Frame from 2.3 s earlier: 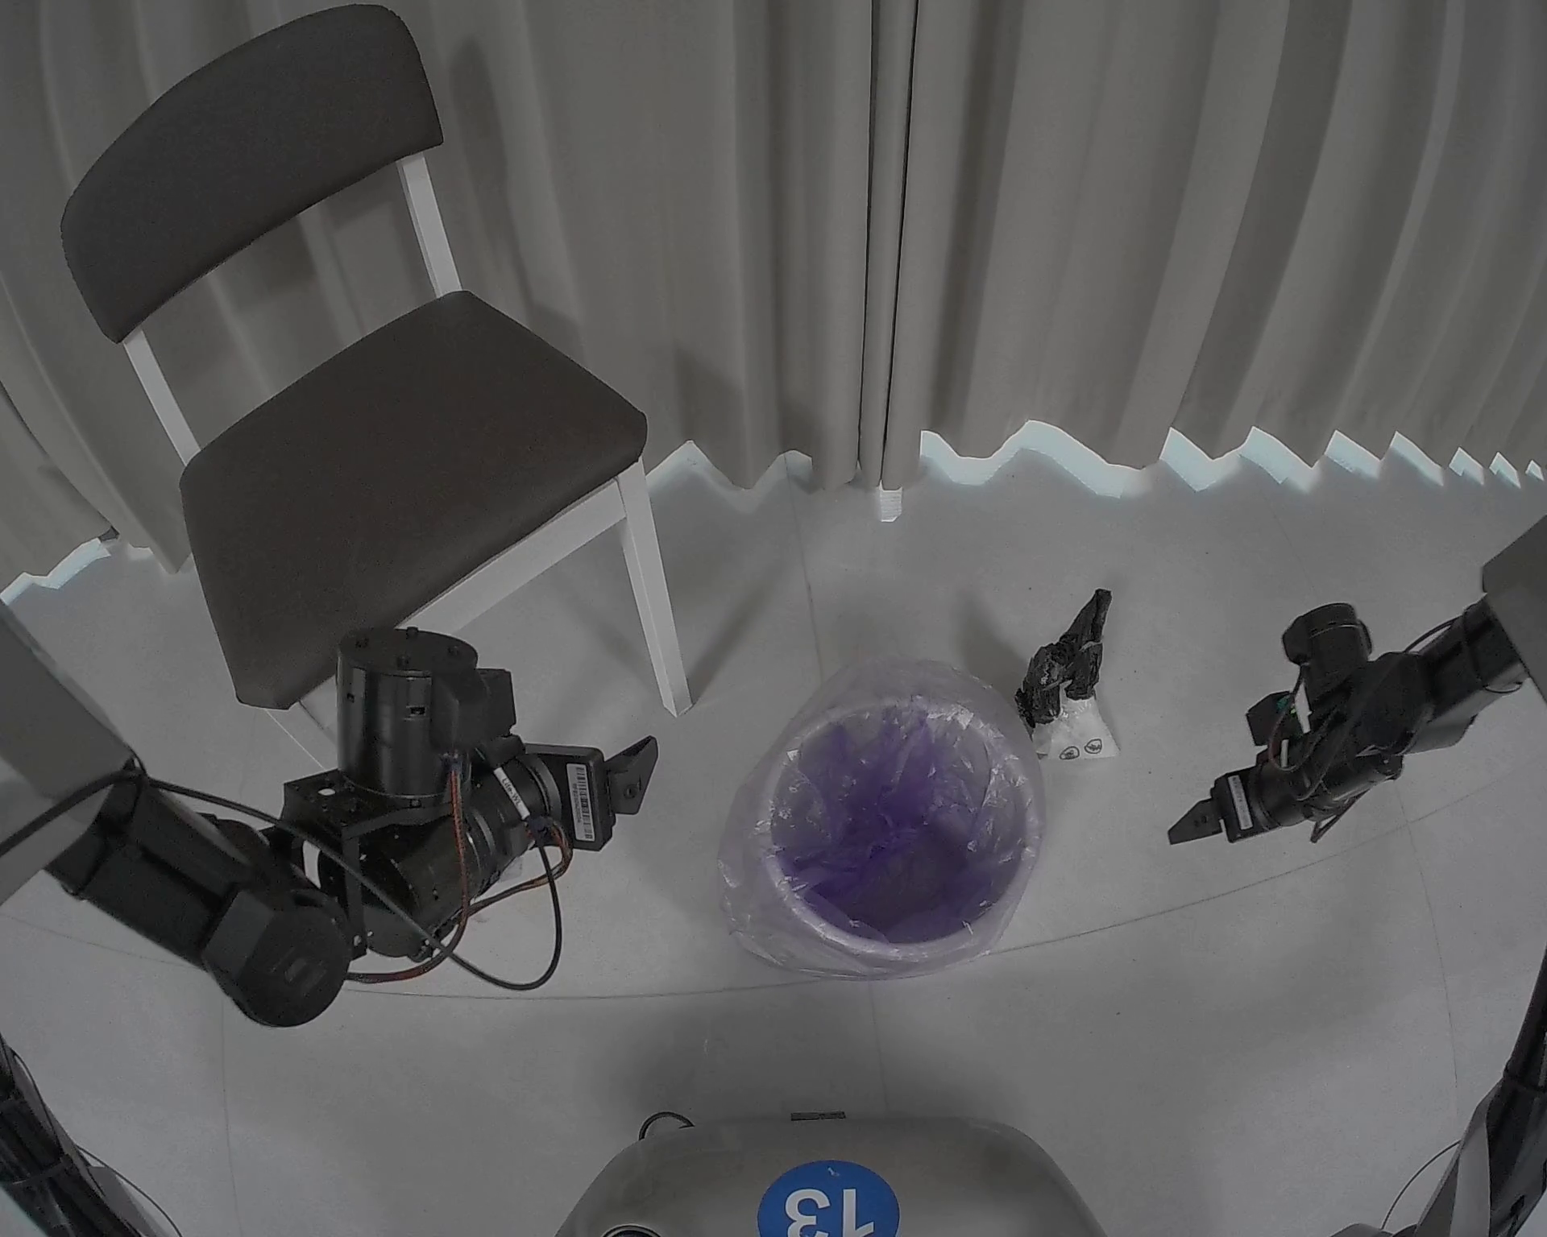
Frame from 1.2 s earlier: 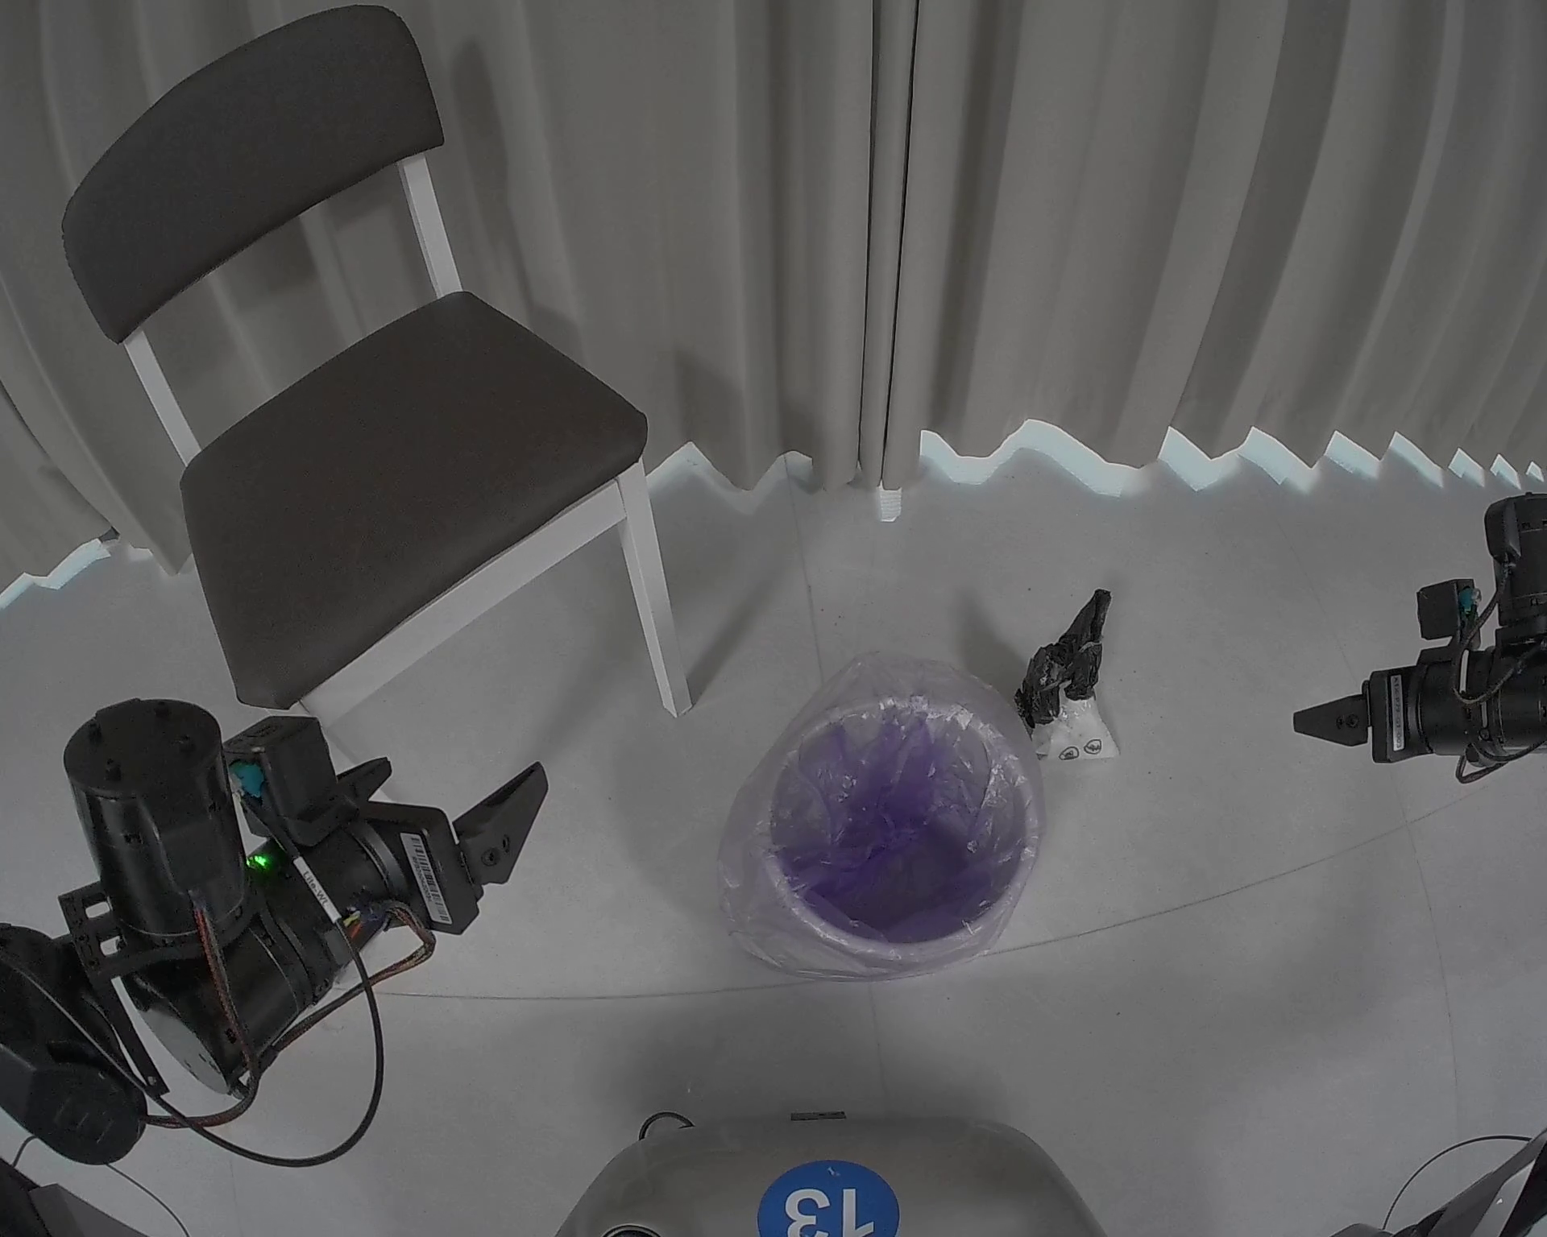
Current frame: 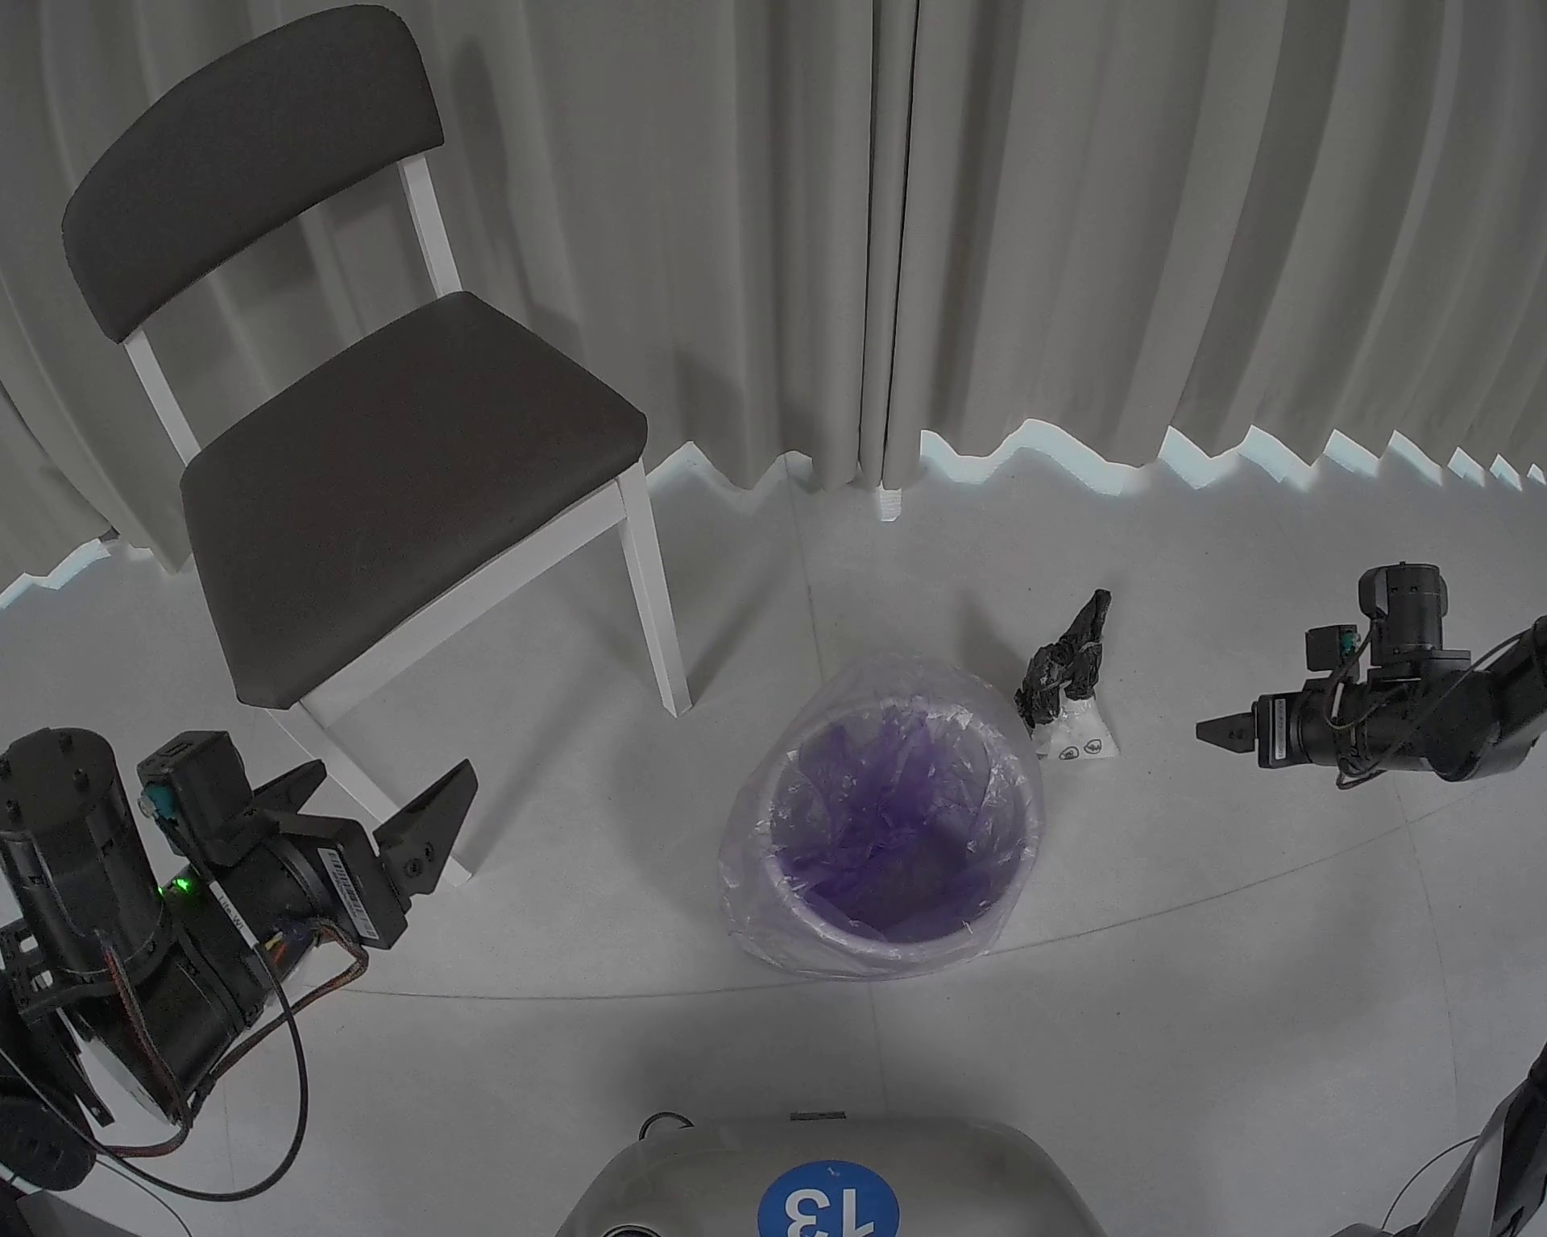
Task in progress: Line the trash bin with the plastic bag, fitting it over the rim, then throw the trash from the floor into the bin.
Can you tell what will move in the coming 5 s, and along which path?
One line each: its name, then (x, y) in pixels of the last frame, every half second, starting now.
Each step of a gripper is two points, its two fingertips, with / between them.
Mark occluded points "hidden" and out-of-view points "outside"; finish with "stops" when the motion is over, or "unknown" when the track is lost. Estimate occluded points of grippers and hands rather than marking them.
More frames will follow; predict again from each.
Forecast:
crumpled black plastic bag: (1064, 662) (1064, 662) (1064, 662) (1069, 688) (1074, 712) (1079, 733) (1082, 747) stops
white printed wrapper: (1073, 727) (1073, 727) (1073, 727) (1077, 751) (1081, 775) (1084, 796) (1087, 810) stops
robot's left gripper: (325, 776)/(468, 785) (319, 782)/(458, 783) (323, 776)/(462, 784) (324, 795)/(467, 818) (307, 777)/(447, 798) (325, 823)/(458, 872) (315, 827)/(447, 873) (292, 781)/(422, 810) (309, 769)/(441, 793) (335, 806)/(472, 838) (345, 818)/(482, 854)
robot's right gripper: (1196, 728)/(1277, 722) (1163, 596)/(1241, 603) (1156, 606)/(1233, 615) (1149, 619)/(1226, 627) (1128, 618)/(1201, 639) (1122, 631)/(1195, 651) (1112, 647)/(1185, 665) (1095, 659)/(1166, 677) (1095, 654)/(1168, 662) (1080, 693)/(1151, 696) (1067, 724)/(1139, 726)

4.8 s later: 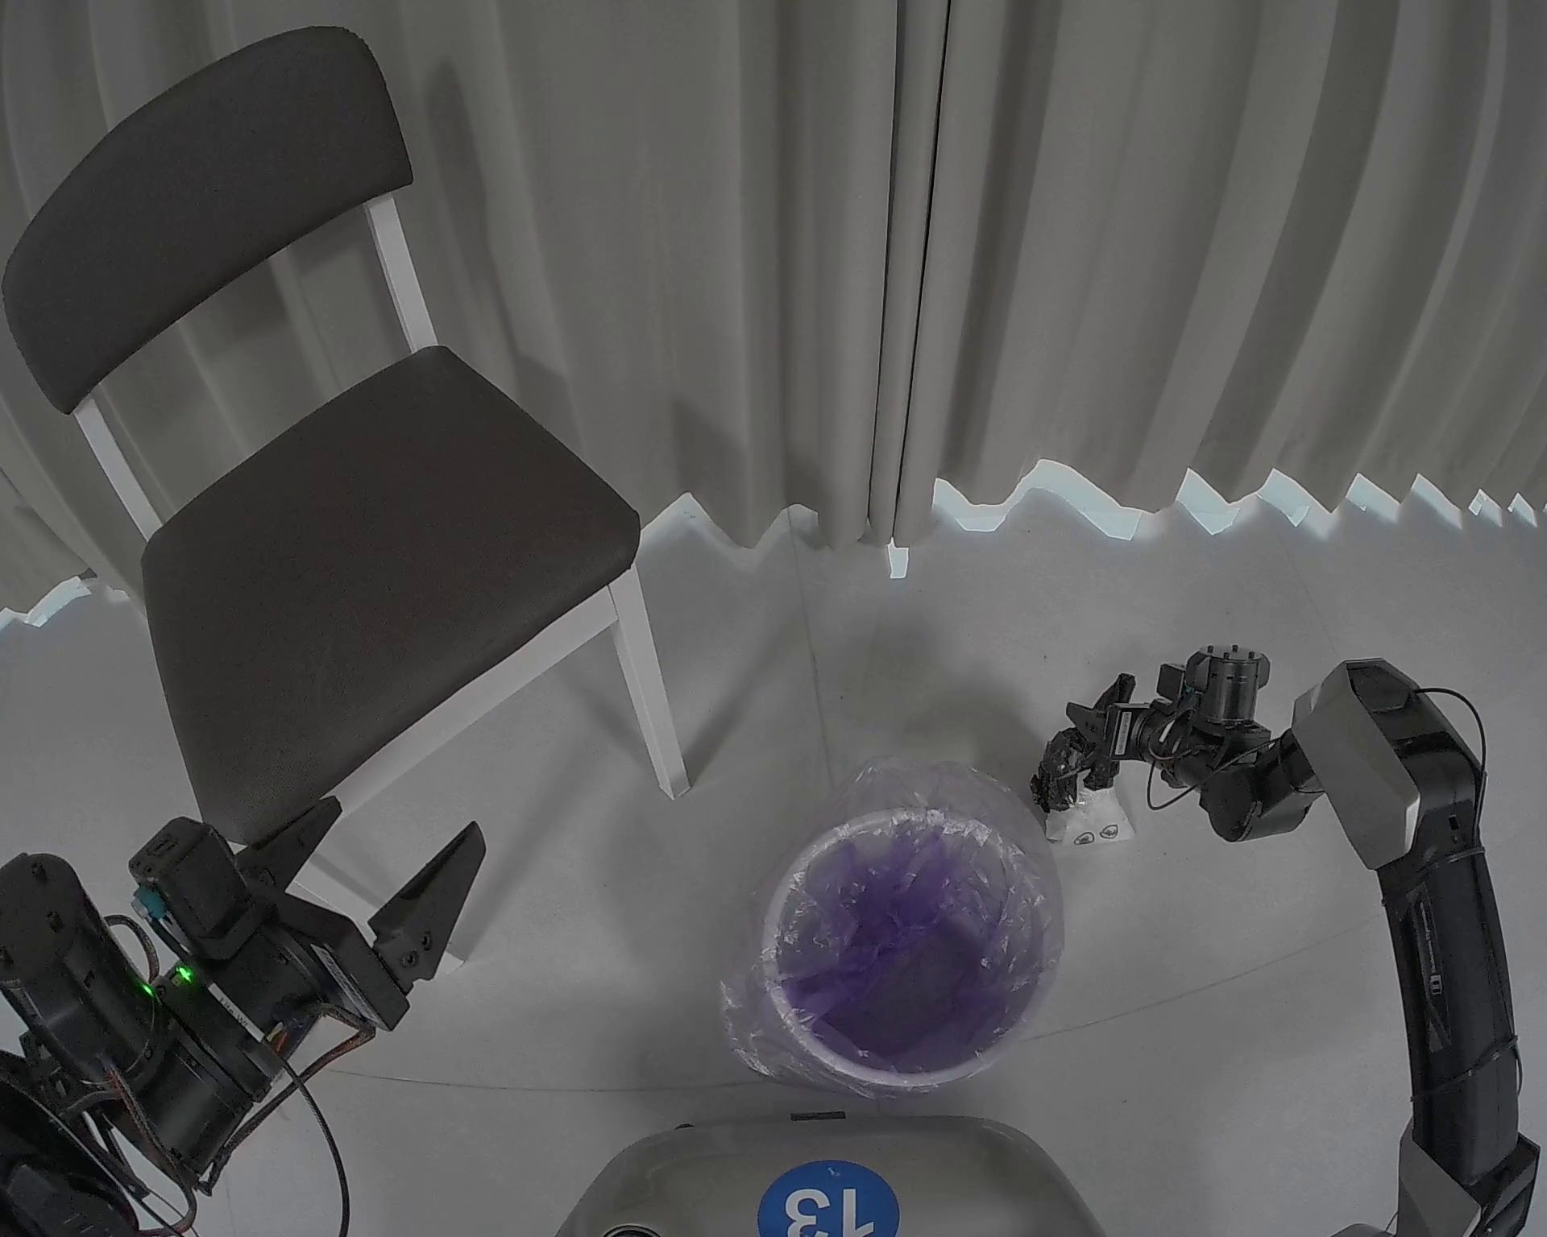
crumpled black plastic bag: (1083, 751) (1083, 751) (1083, 751) (1084, 749) (1088, 744) (1094, 728) (1097, 670) (1083, 561) (1076, 475) (1065, 455) (1050, 461)
white printed wrapper: (1088, 814) (1088, 814) (1088, 814) (1088, 813) (1088, 809) (1092, 795) (1094, 742) (1075, 646) (1066, 571) (1055, 558) (1041, 567)
robot's left gripper: (343, 814)/(480, 850) (350, 825)/(489, 862) (355, 840)/(494, 880) (359, 833)/(499, 873) (367, 835)/(508, 876) (367, 834)/(511, 878) (366, 830)/(512, 879) (359, 826)/(504, 873) (368, 831)/(514, 882) stops
robot's right gripper: (1070, 715)/(1142, 717) (1066, 736)/(1137, 738) (1063, 751)/(1134, 752) (1068, 754)/(1128, 755) (1097, 757)/(1101, 757) (1101, 745)/(1105, 745) (1115, 677)/(1119, 677) (1087, 562)/(1092, 561) (1087, 481)/(1092, 481) (1075, 475)/(1080, 474) (1049, 492)/(1054, 491)

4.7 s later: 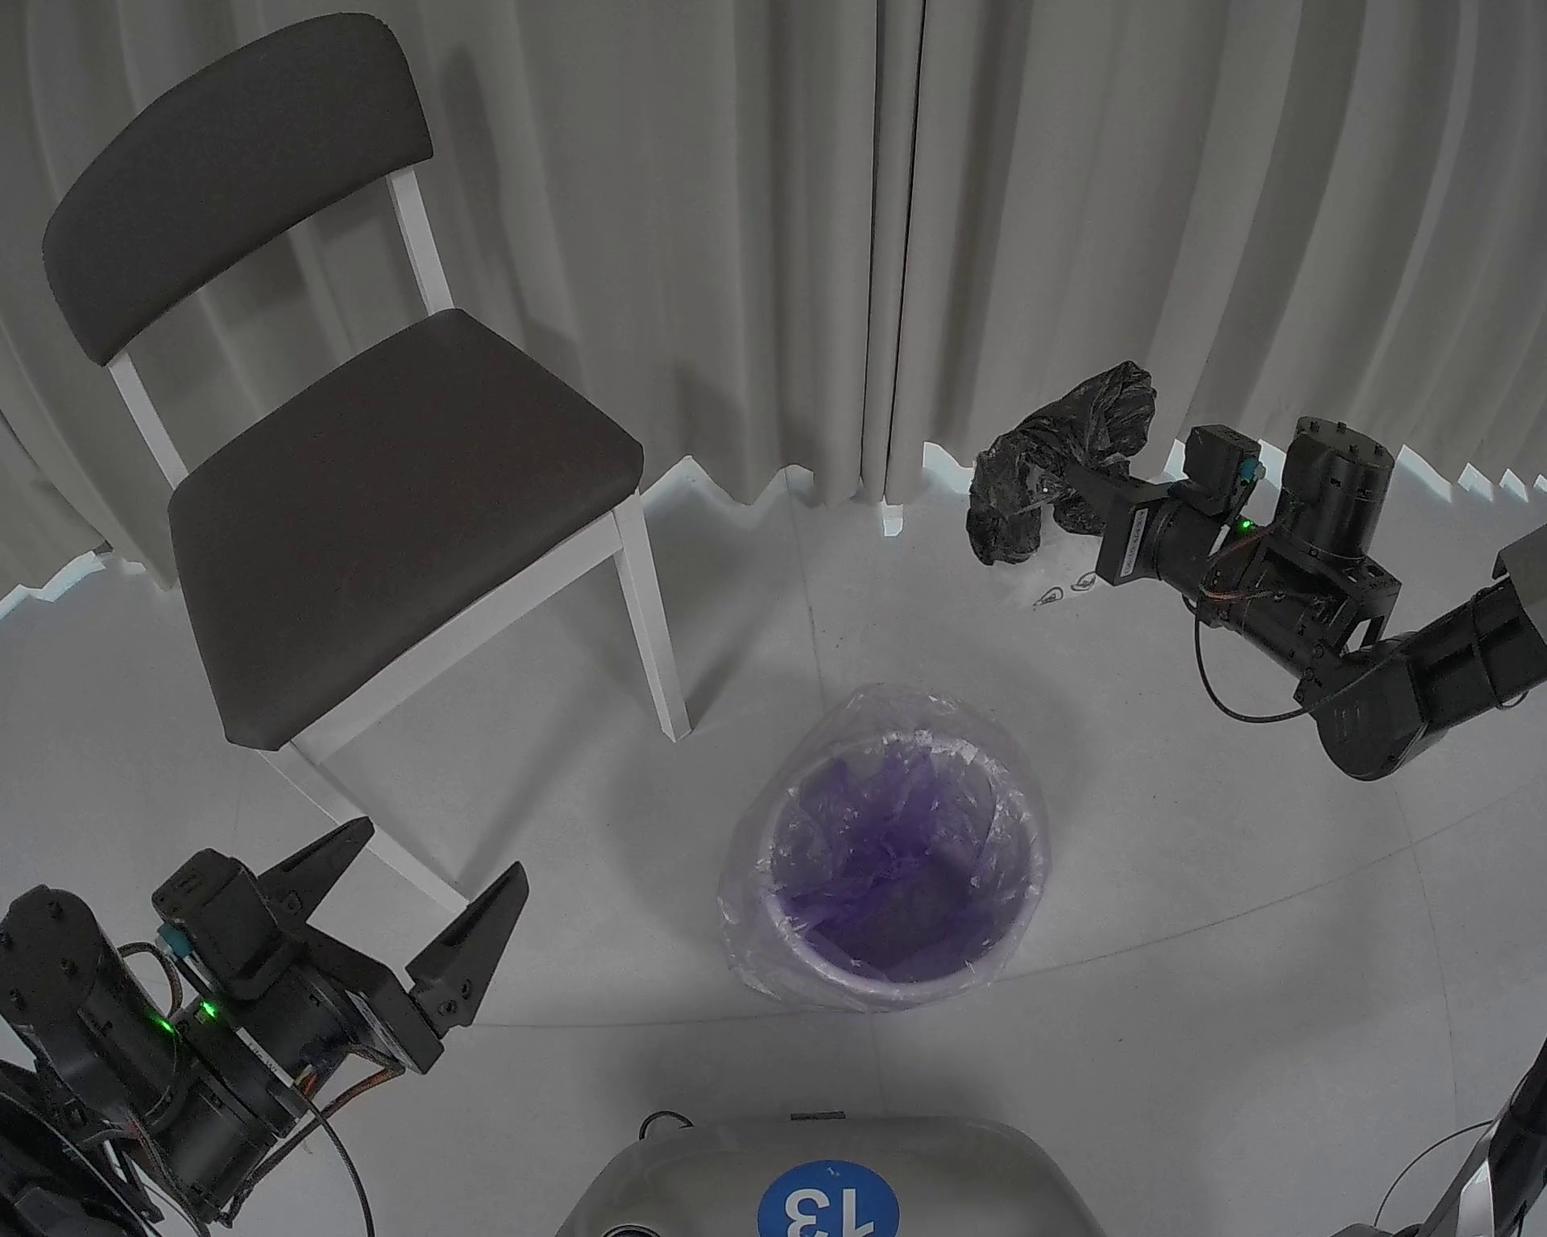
crumpled black plastic bag: (1056, 457) (1046, 463) (1048, 456) (1105, 392) (1057, 491) (983, 631) (909, 771) (890, 826) (892, 831) (880, 792) (902, 846)
white printed wrapper: (1047, 563) (1037, 570) (1041, 566) (1098, 519) (1057, 613) (991, 743) (926, 872) (914, 913) (916, 911) (909, 872) (931, 913)
robot's left gripper: (375, 835)/(522, 888) (370, 830)/(519, 887) (363, 825)/(513, 883) (361, 822)/(510, 881) (357, 820)/(507, 878) (359, 820)/(508, 880) (357, 817)/(507, 880) stops
robot's right gripper: (1059, 484)/(1065, 483) (1047, 492)/(1053, 491) (1062, 466)/(1068, 465) (1134, 393)/(1140, 392) (1076, 567)/(1082, 565) (985, 735)/(991, 732) (923, 800)/(928, 797) (900, 844)/(905, 841) (900, 843)/(905, 840) (887, 809)/(892, 807) (916, 851)/(920, 849)

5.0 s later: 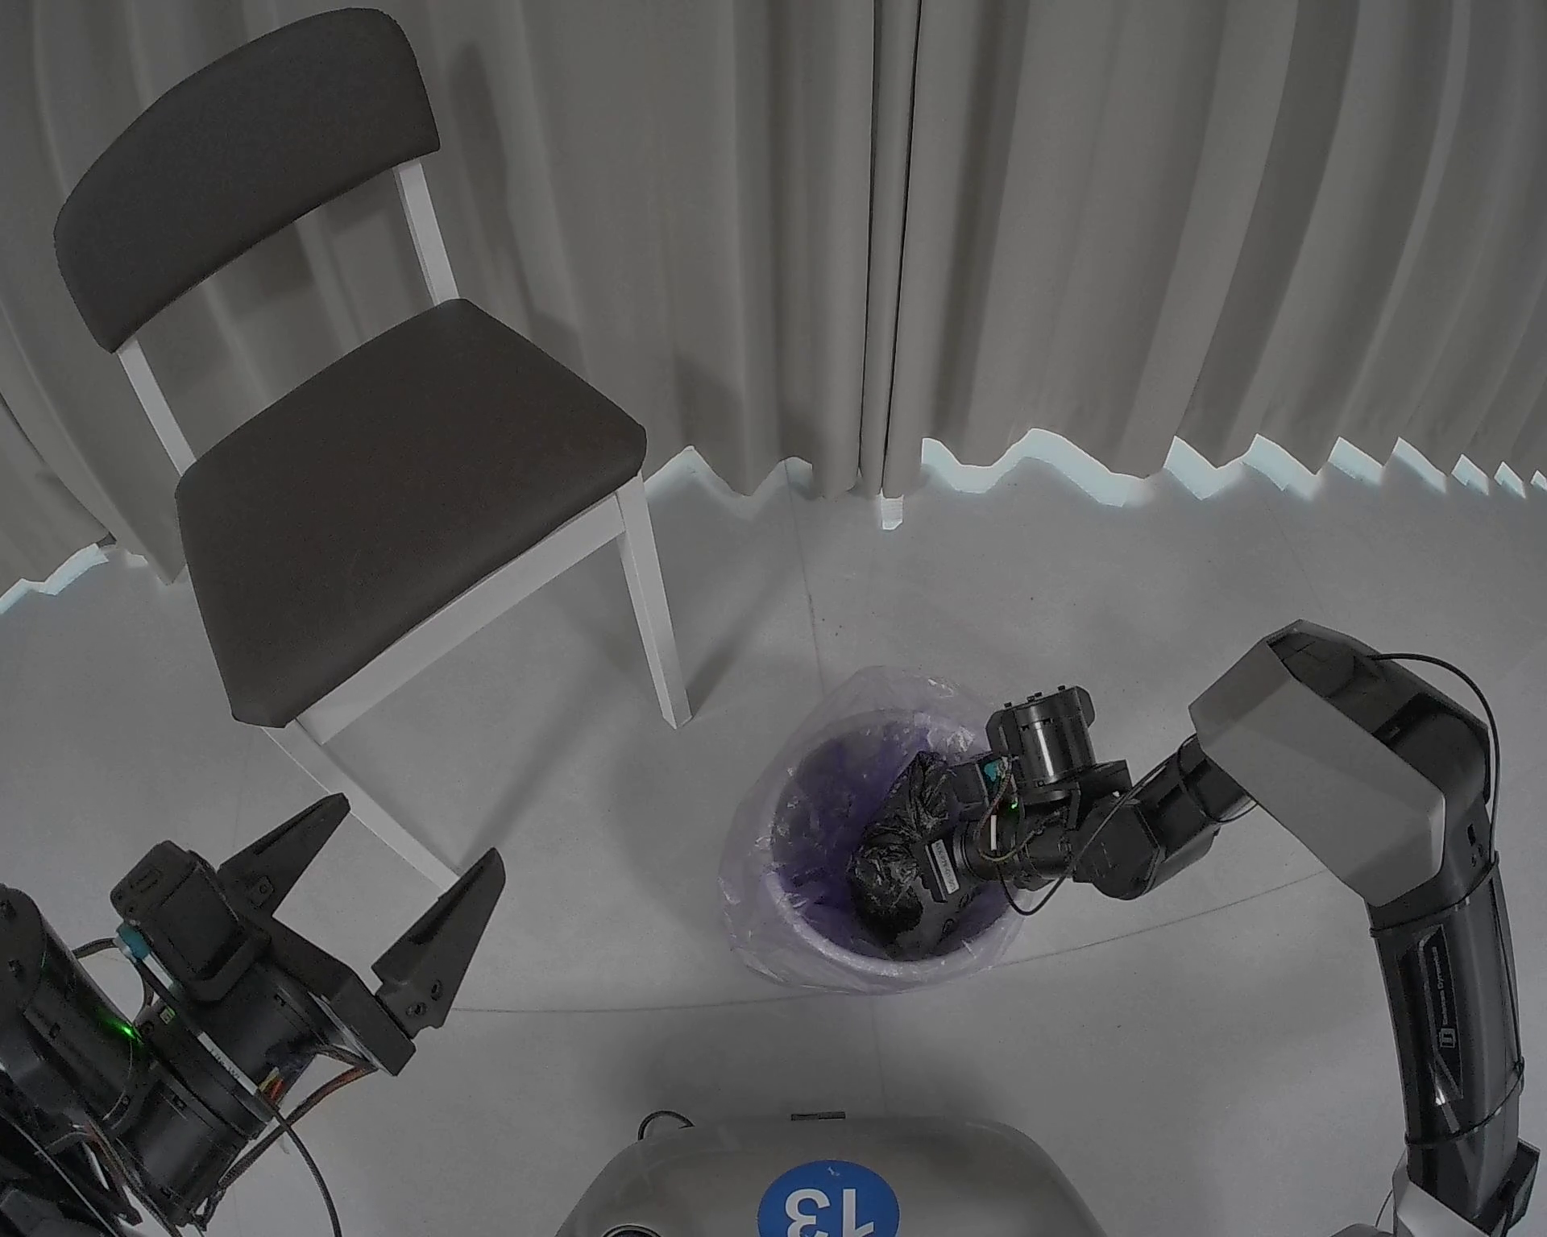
crumpled black plastic bag: (902, 846) (897, 840) (896, 838) (865, 855) (844, 865) stops
robot's left gripper: (350, 812)/(499, 876) (348, 811)/(498, 875) (348, 810)/(497, 874) (346, 808)/(495, 873) (345, 807)/(494, 872) (378, 832)/(528, 891) (471, 846)/(625, 909) (534, 813)/(672, 869) (514, 771)/(645, 828) (373, 636)/(507, 677) (217, 530)/(348, 550)
robot's right gripper: (916, 851)/(920, 849) (916, 816)/(921, 814) (913, 847)/(917, 844) (875, 869)/(951, 827) (872, 838)/(957, 792) (921, 761)/(1019, 724) (998, 642)/(1106, 629) (1072, 618)/(1185, 618) (1133, 626)/(1251, 624) (1279, 503)/(1394, 518) (1432, 418)/(1532, 442)

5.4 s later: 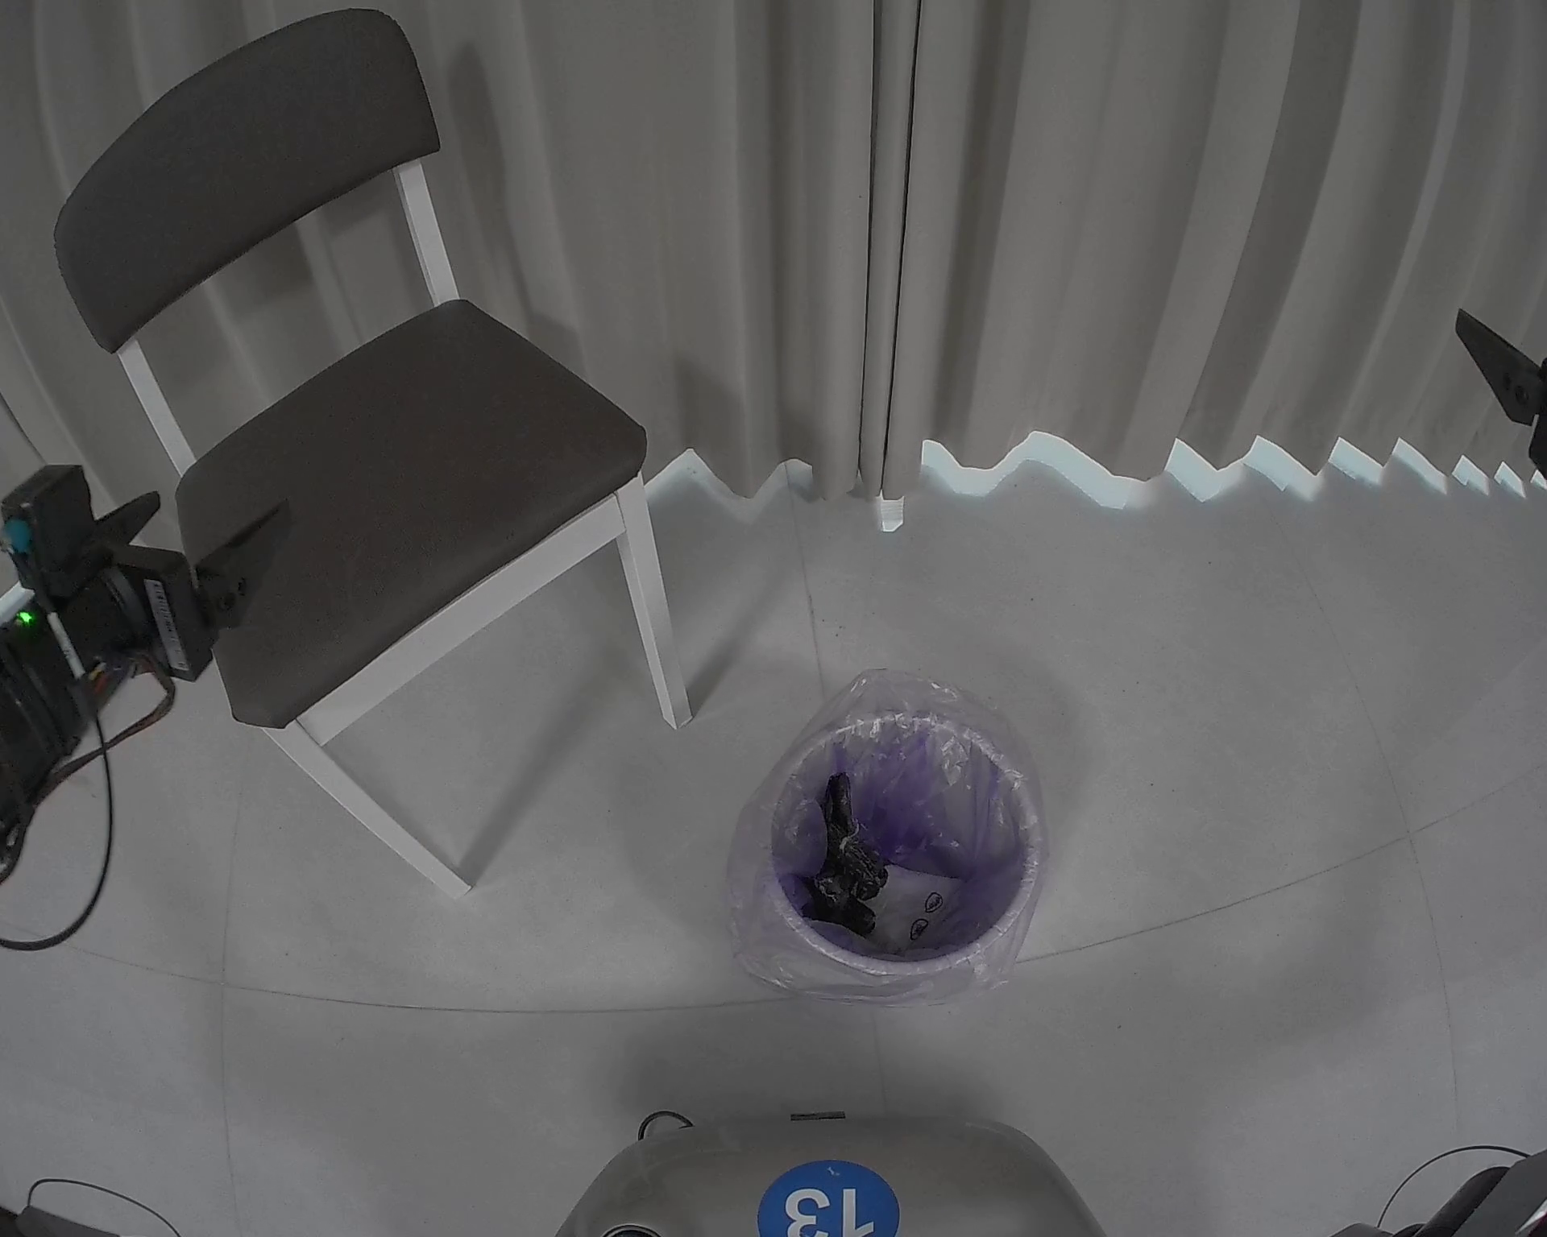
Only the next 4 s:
robot's left gripper: (143, 503)/(268, 520) outside/(3, 565) outside outside outside outside outside (47, 1015)/(157, 1068) (83, 1040)/(193, 1096)
robot's right gripper: (1467, 321)/outside outside outside outside outside outside outside (1511, 990)/outside (1465, 1034)/(1539, 971)

